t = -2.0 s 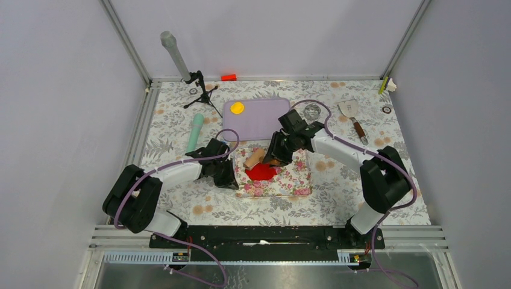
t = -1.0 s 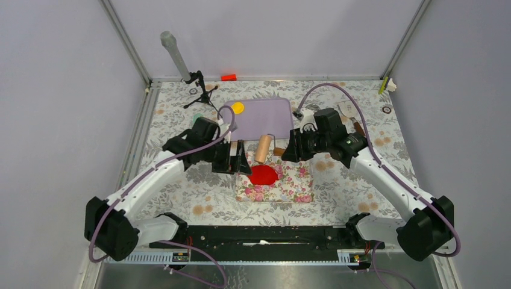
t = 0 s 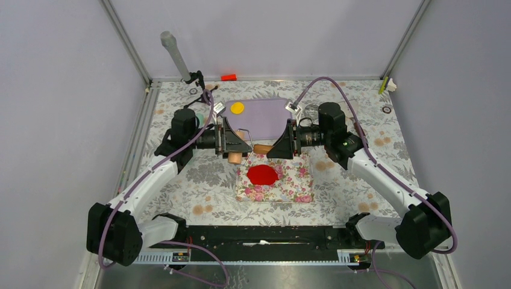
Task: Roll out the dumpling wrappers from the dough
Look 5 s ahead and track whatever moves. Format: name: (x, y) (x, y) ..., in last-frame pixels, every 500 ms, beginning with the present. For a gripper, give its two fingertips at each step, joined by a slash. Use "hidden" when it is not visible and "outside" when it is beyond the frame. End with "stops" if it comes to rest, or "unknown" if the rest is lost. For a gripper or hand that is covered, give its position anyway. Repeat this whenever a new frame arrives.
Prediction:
wooden dough roller: (247, 148) (249, 147) (251, 146) (253, 145) (253, 145) (252, 146) (252, 146) (252, 146) (252, 145) (255, 147) (264, 153)
robot's left gripper: (248, 154)/(252, 149) (253, 152)/(255, 149) (255, 147)/(256, 144) (255, 145)/(256, 143) (255, 145)/(255, 142) (255, 146)/(256, 144) (254, 147)/(256, 144) (254, 146)/(256, 144) (254, 146)/(255, 143) (245, 146)/(251, 138) (227, 166)/(243, 158)
robot's right gripper: (267, 154)/(268, 151) (267, 156)/(270, 150) (270, 150)/(271, 149) (272, 142)/(270, 144) (271, 142)/(269, 144) (270, 146)/(268, 147) (268, 149)/(266, 151) (268, 148)/(266, 150) (267, 148)/(266, 150) (270, 147)/(271, 149) (284, 160)/(289, 163)

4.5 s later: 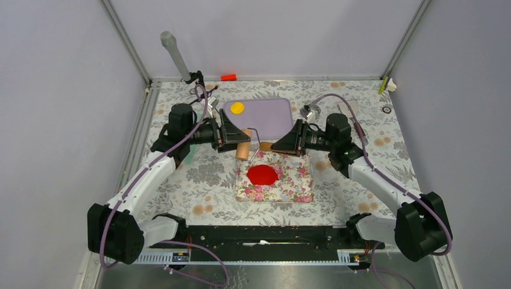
wooden dough roller: (257, 146) (265, 154) (273, 162) (280, 169) (280, 170) (276, 170) (272, 170) (277, 171) (275, 169) (270, 167) (266, 166)
robot's left gripper: (242, 145)/(250, 138) (227, 169)/(243, 162) (227, 180)/(240, 177) (235, 176)/(236, 175) (238, 176)/(238, 176) (239, 176)/(239, 176) (239, 176)/(239, 176) (239, 177)/(240, 177) (239, 179)/(240, 179) stops
robot's right gripper: (271, 146)/(273, 148) (285, 161)/(289, 164) (286, 162)/(291, 165) (285, 165)/(290, 168) (286, 165)/(291, 169) (282, 168)/(287, 172) (277, 168)/(281, 173) (287, 170)/(291, 175) (281, 165)/(285, 171) (281, 169)/(286, 173) (273, 164)/(278, 169)

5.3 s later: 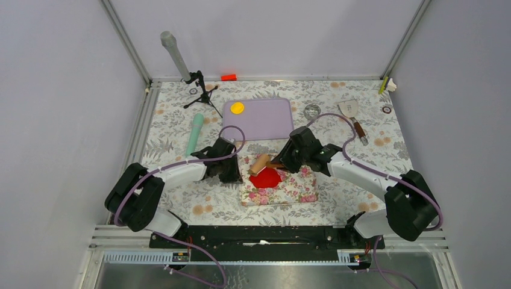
wooden dough roller: (267, 165) (276, 174) (273, 175) (269, 174) (273, 177) (274, 177) (281, 179) (276, 176) (287, 178) (294, 178) (283, 175)
robot's right gripper: (274, 163)/(279, 167) (284, 169)/(291, 172) (279, 174)/(285, 176) (275, 172)/(281, 174) (276, 174)/(282, 176) (275, 174)/(281, 176) (290, 178)/(296, 181) (279, 173)/(284, 176) (295, 177)/(301, 181) (304, 175)/(310, 178) (284, 171)/(290, 173)

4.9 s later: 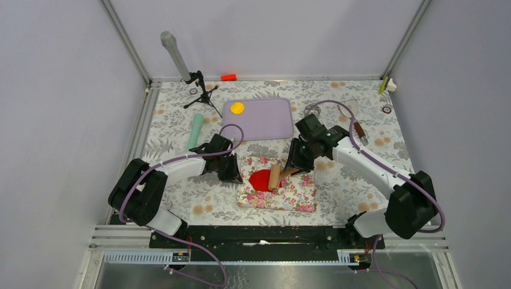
wooden dough roller: (282, 175) (288, 178) (294, 181) (296, 183) (278, 178) (268, 175) (279, 178) (273, 174) (275, 171) (262, 166) (267, 170)
robot's right gripper: (285, 171)/(291, 173) (280, 173)/(287, 176) (289, 179)/(295, 181) (302, 178)/(309, 181) (282, 174)/(289, 177) (274, 172)/(280, 175) (286, 177)/(292, 180) (280, 173)/(285, 176) (281, 169)/(286, 172) (267, 164)/(272, 168) (274, 168)/(279, 172)

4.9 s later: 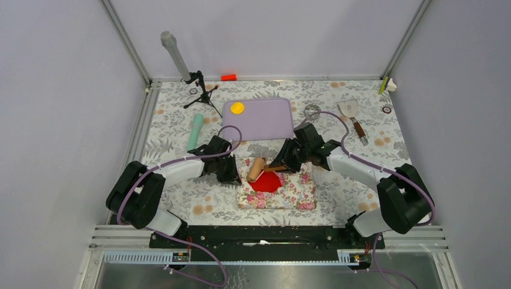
wooden dough roller: (264, 169) (281, 176) (276, 174) (271, 170) (290, 162) (319, 151) (339, 140) (334, 130) (330, 121) (330, 115) (330, 114)
robot's left gripper: (240, 183)/(241, 183) (241, 184)/(241, 184) (241, 184)/(242, 184) (243, 184)/(244, 184) (244, 182)/(244, 182) (237, 181)/(245, 179) (235, 162)/(253, 161) (232, 136)/(255, 137) (223, 139)/(246, 140) (222, 141)/(245, 140) (220, 139)/(243, 138)
robot's right gripper: (272, 168)/(277, 171) (288, 173)/(293, 177) (287, 175)/(292, 179) (270, 168)/(276, 171) (316, 144)/(322, 147) (334, 148)/(338, 153) (346, 144)/(349, 150) (346, 142)/(359, 159) (336, 132)/(352, 148) (319, 114)/(331, 121) (312, 110)/(319, 115)

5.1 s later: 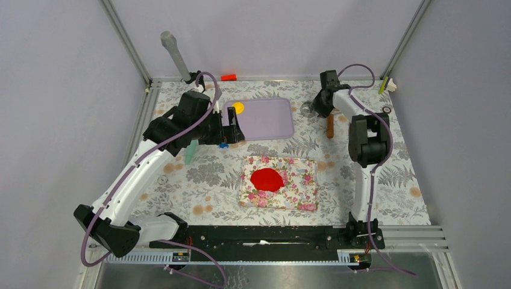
metal ring cutter: (308, 109) (307, 112) (289, 133) (278, 181) (271, 178) (269, 178) stops
robot's left gripper: (221, 139)/(244, 137) (222, 140)/(244, 139) (221, 152)/(243, 150) (219, 178)/(240, 173) (221, 176)/(241, 172) (224, 174)/(244, 170) (224, 174)/(244, 170) (224, 174)/(244, 170) (224, 174)/(244, 170) (223, 174)/(244, 170) (227, 179)/(243, 176)
robot's right gripper: (312, 111)/(319, 115) (314, 116)/(314, 116) (298, 136)/(298, 136) (287, 181)/(287, 181) (278, 175)/(278, 175) (279, 179)/(279, 179) (276, 176)/(276, 176) (274, 175)/(274, 175) (274, 175)/(274, 175) (273, 176)/(278, 176) (276, 166)/(289, 167)

